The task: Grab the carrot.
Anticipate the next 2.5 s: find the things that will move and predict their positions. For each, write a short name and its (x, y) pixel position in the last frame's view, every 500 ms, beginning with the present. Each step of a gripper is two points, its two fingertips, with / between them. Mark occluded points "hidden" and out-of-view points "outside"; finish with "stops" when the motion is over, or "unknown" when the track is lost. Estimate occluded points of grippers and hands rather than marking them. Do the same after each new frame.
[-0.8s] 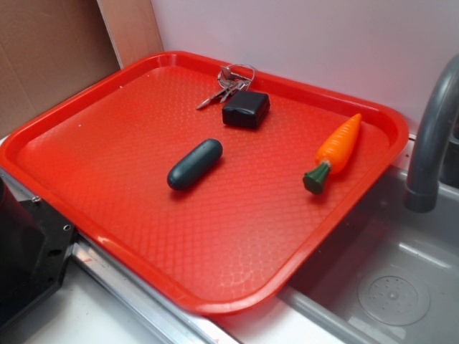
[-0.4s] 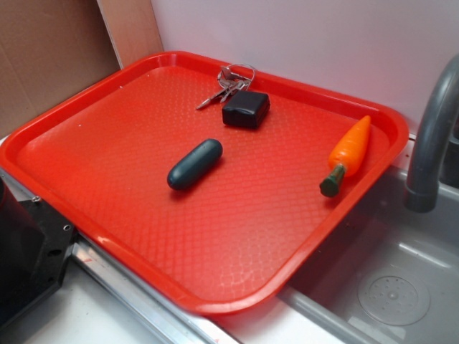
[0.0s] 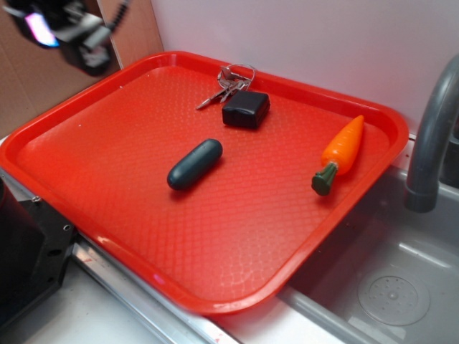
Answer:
orange toy carrot: (341, 153) (345, 154) (335, 150) (306, 138) (276, 127) (252, 118)
robot's right gripper: (61, 48)/(99, 67) (204, 100)/(256, 109) (306, 139)/(365, 148) (302, 146)/(356, 157) (298, 150)/(334, 161) (231, 102)/(262, 113)

